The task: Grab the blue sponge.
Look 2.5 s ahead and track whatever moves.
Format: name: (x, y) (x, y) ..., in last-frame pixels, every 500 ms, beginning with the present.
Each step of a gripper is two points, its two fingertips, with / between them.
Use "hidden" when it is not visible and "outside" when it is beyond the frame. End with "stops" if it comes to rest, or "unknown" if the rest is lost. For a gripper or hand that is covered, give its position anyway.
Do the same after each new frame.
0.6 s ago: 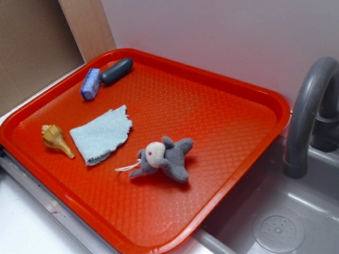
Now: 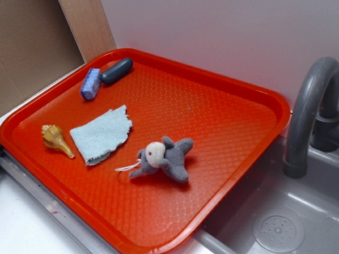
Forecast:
blue sponge: (91, 84) (91, 84) (91, 84) (91, 84) (83, 77) (66, 61)
robot's right gripper: outside outside/(35, 31) (65, 70)/(97, 64) (80, 91)/(111, 88) (86, 93)/(106, 92) (75, 78)/(90, 78)

